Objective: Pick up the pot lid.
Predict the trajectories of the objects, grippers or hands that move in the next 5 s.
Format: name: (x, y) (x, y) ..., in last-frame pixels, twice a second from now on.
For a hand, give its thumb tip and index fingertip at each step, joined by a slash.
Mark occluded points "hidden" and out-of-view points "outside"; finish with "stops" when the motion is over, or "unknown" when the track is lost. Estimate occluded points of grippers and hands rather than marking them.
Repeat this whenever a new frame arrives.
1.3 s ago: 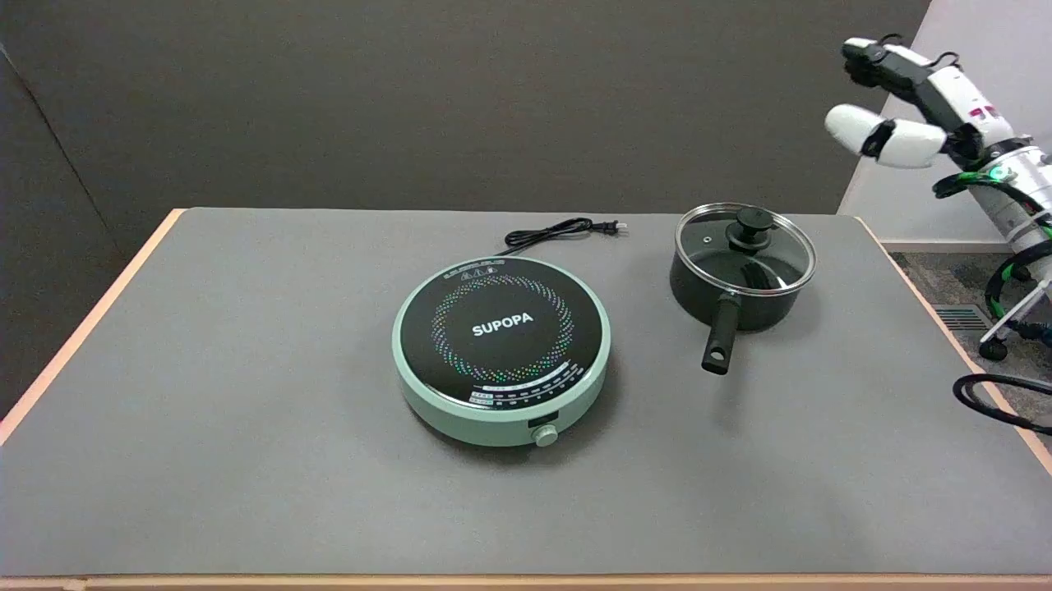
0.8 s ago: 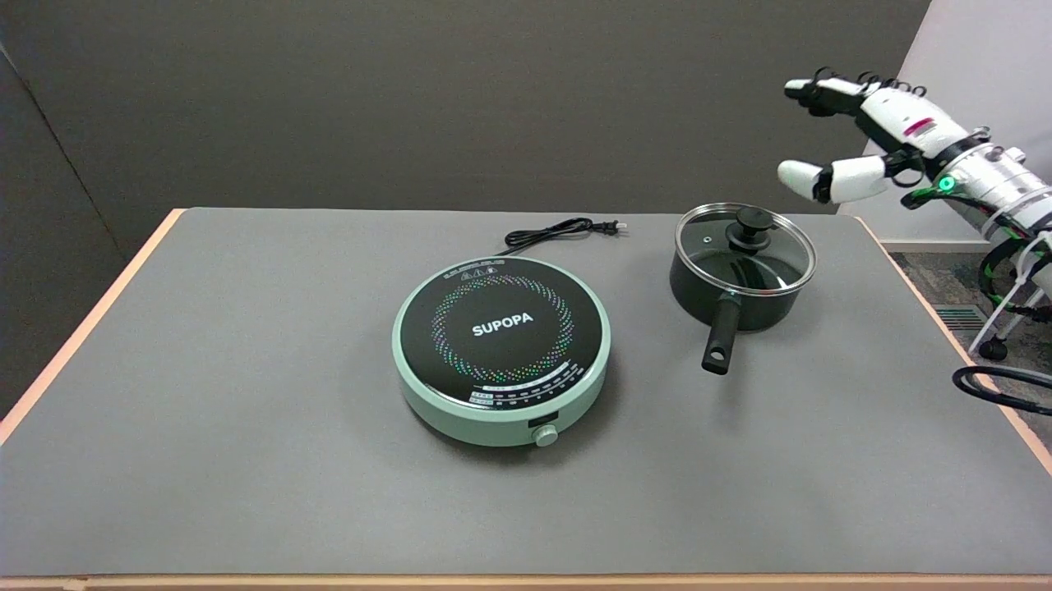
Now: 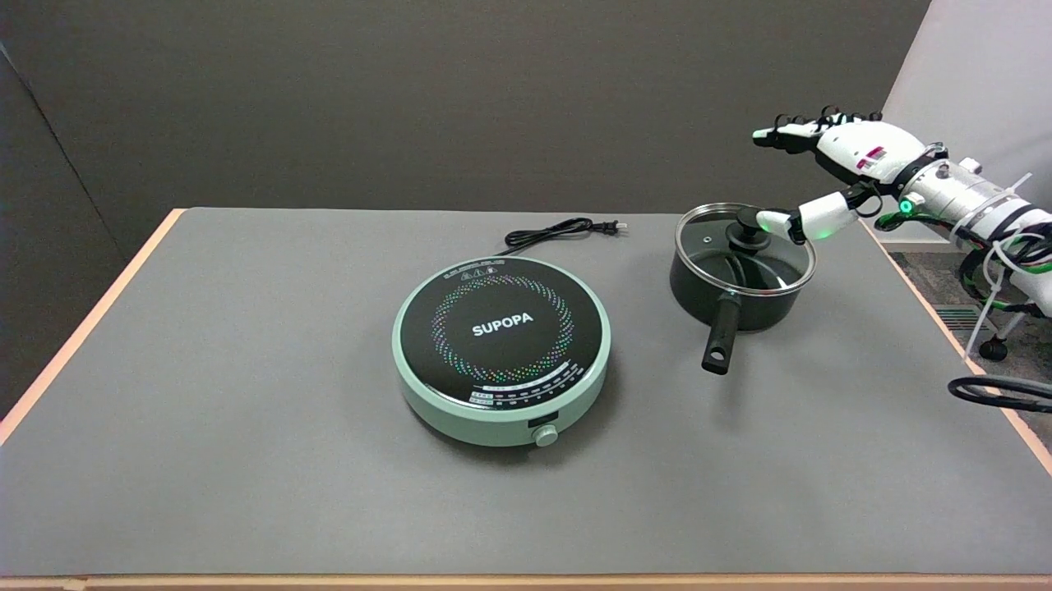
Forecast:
white robot hand: (759, 217)/(754, 136) (757, 215)/(756, 140) (756, 212)/(757, 140) (736, 211)/(735, 140) (716, 206)/(714, 141) (720, 202)/(722, 153) (727, 218)/(726, 169) (739, 230)/(732, 180) (753, 240)/(738, 190) (744, 240)/(731, 199) (736, 241)/(725, 205)

